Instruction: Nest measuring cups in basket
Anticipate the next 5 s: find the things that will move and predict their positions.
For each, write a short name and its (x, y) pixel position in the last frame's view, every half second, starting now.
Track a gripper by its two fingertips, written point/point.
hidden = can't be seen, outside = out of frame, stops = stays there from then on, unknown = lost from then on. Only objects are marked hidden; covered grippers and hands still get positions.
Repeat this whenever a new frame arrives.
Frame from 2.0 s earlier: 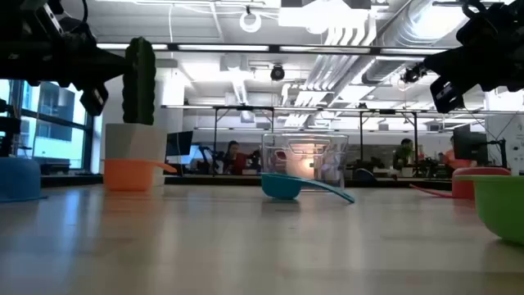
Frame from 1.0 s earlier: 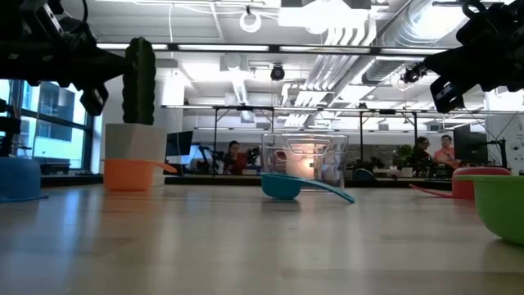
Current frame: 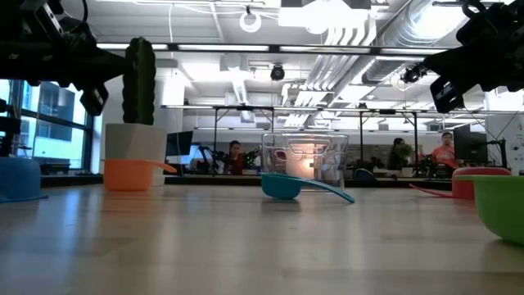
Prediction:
orange measuring cup: (131, 175) (131, 175) (131, 175) (131, 175) (131, 175) (131, 175) (131, 175) (129, 175) (125, 175) (117, 175) (133, 176)
robot's left gripper: (133, 67)/(133, 66) (133, 66)/(133, 66) (133, 66)/(133, 66) (133, 66)/(133, 66) (129, 27)/(129, 27) (164, 20)/(163, 11) (107, 128)/(123, 121) (122, 158)/(133, 157) (120, 175)/(126, 177) (127, 184)/(136, 180) (165, 161)/(174, 154)

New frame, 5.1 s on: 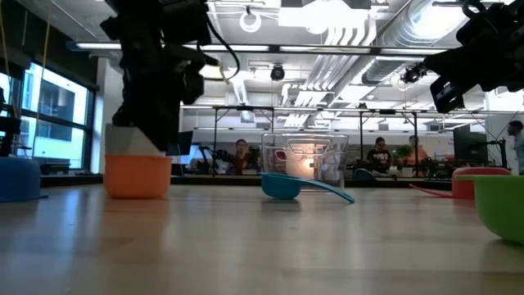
red measuring cup: (477, 184) (477, 184) (477, 184) (477, 184) (477, 184) (477, 184) (434, 185) (452, 186) (455, 187) (455, 187) (443, 186)
robot's left gripper: (166, 149)/(174, 142) (188, 63)/(194, 55) (202, 11)/(202, 11) (201, 15)/(201, 15) stops
robot's right gripper: (427, 63)/(427, 63) (427, 63)/(427, 63) (413, 27)/(413, 27) outside (467, 142)/(467, 142) (471, 169)/(471, 169) (414, 167)/(414, 167) (440, 144)/(440, 144) (403, 134)/(401, 139) (501, 184)/(499, 184) (504, 198)/(504, 198)

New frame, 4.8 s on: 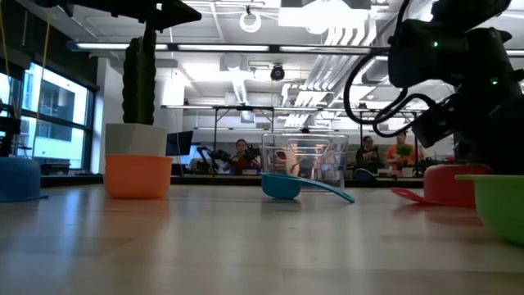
red measuring cup: (454, 187) (425, 185) (407, 184) (407, 184) (407, 184) (407, 184) (393, 178) (371, 125) (329, 44) (225, 90) (199, 126)
robot's right gripper: outside (443, 185)/(443, 185) (428, 135)/(428, 135) (407, 116)/(438, 148) (385, 166)/(424, 196) (392, 194)/(421, 211) (413, 207)/(415, 208) (409, 141)/(409, 141) (373, 73)/(373, 73) (276, 99)/(276, 99) (258, 139)/(258, 139)

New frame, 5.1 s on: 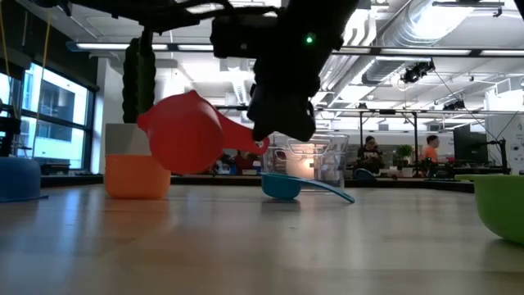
red measuring cup: (193, 134) (191, 143) (194, 143) (219, 68) (206, 53) (192, 37) (178, 22) (161, 36) (145, 19) hidden hidden
robot's left gripper: (200, 21)/(200, 21) (200, 21)/(200, 21) (200, 21)/(200, 21) (202, 8)/outside (194, 41)/outside (178, 65)/(181, 22) (171, 55)/(171, 52) (166, 62)/(166, 62) (142, 62)/(142, 62) (147, 1)/(147, 1) outside
robot's right gripper: (256, 138)/(256, 138) (258, 151)/(258, 151) (259, 139)/(259, 139) (272, 62)/(272, 61) (251, 22)/(251, 22) (240, 21)/(240, 21) (235, 21)/(235, 21) (277, 21)/(278, 19) (317, 34)/(327, 43) (174, 106)/(174, 106) (124, 142)/(124, 142)

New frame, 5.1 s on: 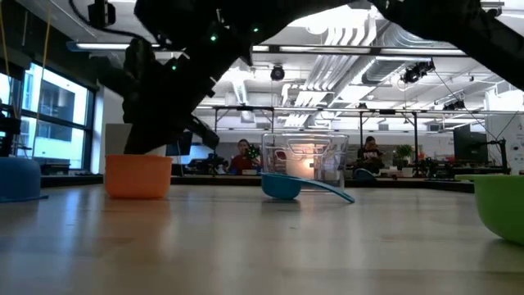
orange measuring cup: (138, 176) (171, 177) (205, 177) (210, 177) stops
red measuring cup: hidden hidden hidden hidden hidden (163, 13) (186, 55) (218, 94) (205, 105) (212, 147) (210, 168)
robot's left gripper: outside outside outside outside outside (168, 45)/(168, 45) (178, 81)/(178, 80) (203, 122)/(204, 122) (185, 130)/(185, 130) (191, 149)/(195, 148) (179, 133)/(189, 127)
robot's right gripper: (125, 154)/(125, 154) (154, 174)/(154, 174) (222, 163)/(222, 163) (238, 150)/(238, 150) (319, 134)/(319, 134) (298, 149)/(298, 149) (357, 147)/(357, 147) (384, 111)/(384, 111) (382, 110)/(382, 110) (379, 109)/(379, 109) (378, 108)/(378, 108)

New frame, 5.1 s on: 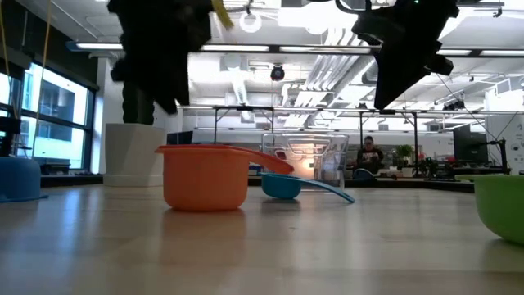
blue measuring cup: (13, 180) (13, 180) (13, 180) (17, 180) (27, 180) (31, 179) (31, 179) (31, 179) (34, 176) (51, 118) (72, 46)
robot's left gripper: (174, 114)/(184, 107) (69, 92)/(81, 74) outside outside (36, 163)/(36, 163) outside outside outside outside outside outside
robot's right gripper: (378, 109)/(378, 109) (366, 104)/(372, 107) (362, 103)/(371, 107) (359, 103)/(368, 107) (359, 103)/(368, 107) (359, 104)/(368, 107) (359, 104)/(368, 108) (358, 104)/(368, 107) (357, 103)/(367, 107) (357, 103)/(367, 107) (351, 100)/(360, 105)

